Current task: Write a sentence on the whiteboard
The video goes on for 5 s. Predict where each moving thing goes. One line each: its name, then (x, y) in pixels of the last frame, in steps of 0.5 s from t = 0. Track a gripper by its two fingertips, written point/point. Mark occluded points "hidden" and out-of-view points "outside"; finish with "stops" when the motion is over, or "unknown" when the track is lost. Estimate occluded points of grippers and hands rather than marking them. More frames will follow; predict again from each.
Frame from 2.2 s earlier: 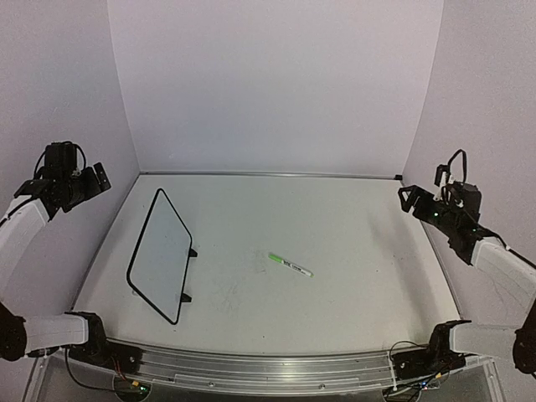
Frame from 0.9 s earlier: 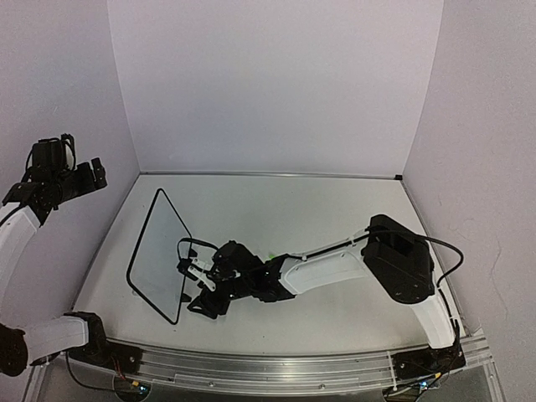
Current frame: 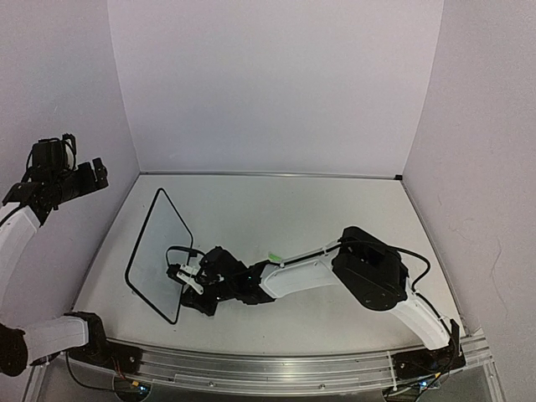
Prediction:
black-framed whiteboard: (160, 256) (168, 253) (216, 230) (253, 221) (265, 222) stops
white marker pen: (293, 266) (293, 266) (293, 266) (293, 266) (293, 266) hidden hidden (294, 266) (293, 268) (288, 269) (270, 256)
green marker cap: (276, 258) (276, 258) (276, 258) (276, 258) (277, 260) hidden hidden (277, 260) (278, 260) (273, 258) (252, 242)
left gripper: (106, 173)/(103, 170) (106, 173)/(103, 170) (107, 173)/(104, 170) (108, 174)/(105, 171) (110, 174)/(106, 172) (115, 175)/(112, 173) (129, 178)/(126, 175) (140, 181)/(137, 178) (146, 183)/(143, 181) (153, 185)/(150, 183) (171, 192)/(169, 189)
right gripper: (181, 303)/(184, 296) (185, 301)/(189, 294) (208, 290)/(216, 281) (210, 287)/(236, 274) (218, 282)/(250, 265) (255, 267)/(263, 260) (281, 272)/(288, 262) (296, 274)/(301, 263) (296, 274)/(298, 266) (294, 277)/(295, 271) (282, 270)/(285, 265)

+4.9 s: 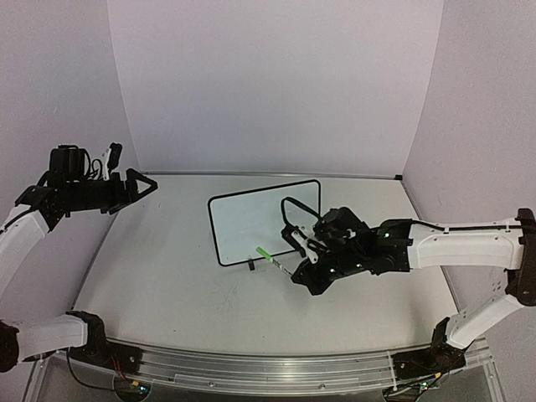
white marker pen: (280, 266) (243, 228) (241, 228) (241, 229) (244, 229) (246, 205) (247, 199) (248, 195) (249, 196) stops
green marker cap: (263, 253) (224, 212) (222, 213) (221, 215) (223, 214) (219, 194) (220, 189) (221, 185) (222, 187) stops
left gripper: (157, 186)/(155, 183) (209, 207)/(207, 203) (219, 209)/(216, 205) (225, 209)/(223, 205) (228, 212)/(227, 208) (224, 192)/(222, 187) (225, 187)/(223, 182) stops
right gripper: (291, 279)/(294, 275) (258, 245)/(260, 240) (256, 245)/(258, 240) (255, 245)/(257, 240) (254, 248)/(263, 236) (248, 226)/(272, 213) (245, 215)/(261, 205) (243, 204)/(249, 198) (242, 200)/(245, 195) stops

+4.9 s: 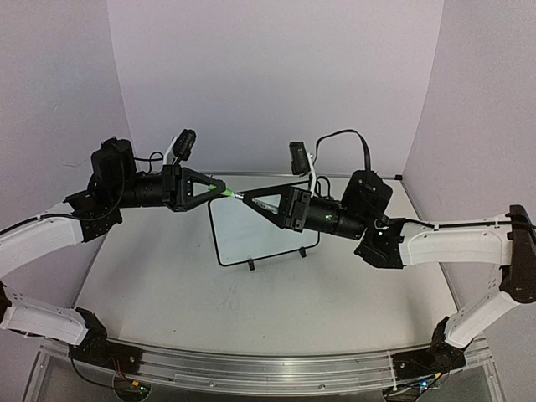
white marker pen: (248, 199) (248, 201) (246, 208) (278, 201) (293, 207) (293, 225) (285, 232) (283, 232) (285, 231) (290, 224) (284, 231)
green marker cap: (220, 190) (221, 192) (219, 198) (197, 181) (186, 205) (186, 267) (193, 286) (207, 284) (212, 280) stops
left gripper: (225, 187)/(224, 183) (226, 189)/(224, 185) (224, 195)/(223, 191) (201, 178)/(199, 174) (190, 204)/(189, 200) (189, 266)/(190, 263) (194, 285)/(197, 281) (190, 286)/(200, 280) (190, 262)/(206, 255) (209, 222)/(211, 218) (215, 221)/(216, 217)
right gripper: (242, 199)/(243, 193) (244, 201)/(245, 196) (243, 207)/(245, 202) (275, 201)/(277, 196) (289, 208)/(292, 203) (288, 226)/(291, 222) (280, 233)/(281, 229) (278, 233)/(280, 229) (280, 232)/(282, 228) (285, 225)/(287, 221) (280, 232)/(282, 227)

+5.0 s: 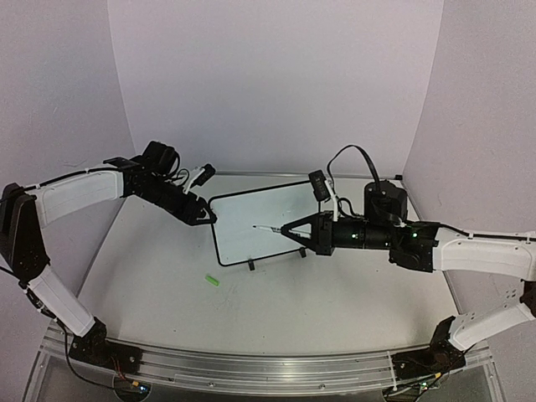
white marker pen: (284, 231) (281, 237) (281, 231) (269, 231) (268, 229) (265, 225) (260, 221) (255, 216) (252, 212) stops
right gripper: (280, 232)/(281, 228) (276, 238)/(278, 234) (276, 232)/(278, 228) (263, 232)/(265, 228) (262, 230)/(264, 225) (259, 226)/(261, 222) (255, 222)/(257, 218) (251, 217)/(252, 213) (248, 213)/(250, 209) stops

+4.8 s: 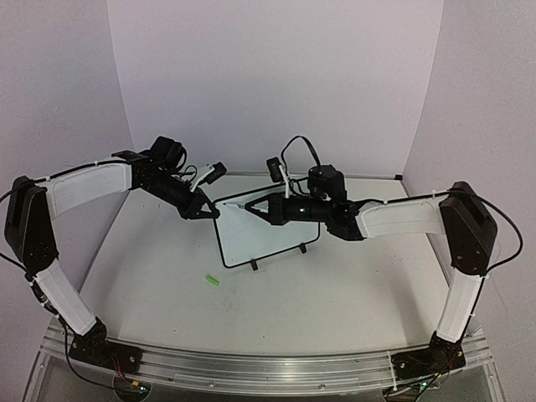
white marker pen: (249, 208) (250, 219) (252, 219) (254, 216) (254, 211) (250, 216) (253, 219) (257, 216) (257, 214) stops
right gripper: (245, 209)/(246, 204) (245, 219)/(247, 215) (248, 220)/(250, 216) (250, 217)/(251, 213) (249, 212)/(250, 208) (245, 216)/(247, 212) (248, 219)/(249, 215) (252, 217)/(254, 212) (253, 215)/(255, 210) stops

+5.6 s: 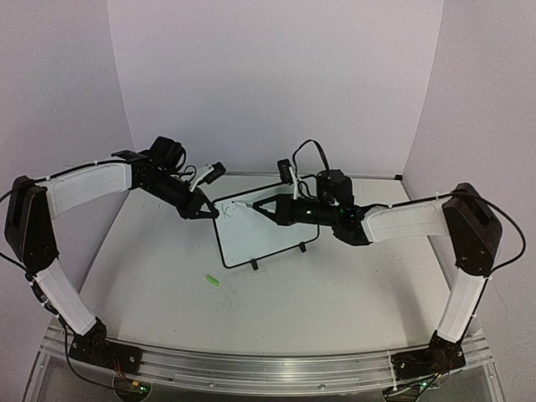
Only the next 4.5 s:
white marker pen: (256, 207) (258, 215) (261, 218) (265, 214) (265, 212) (266, 211) (269, 210) (269, 212) (268, 215) (267, 217)
right gripper: (252, 208)/(254, 203) (253, 216)/(255, 212) (257, 219)/(259, 214) (260, 215)/(262, 211) (260, 213)/(262, 209) (261, 213)/(263, 209) (264, 210)/(266, 206) (264, 212)/(266, 208) (263, 215)/(265, 211) (262, 218)/(264, 214)

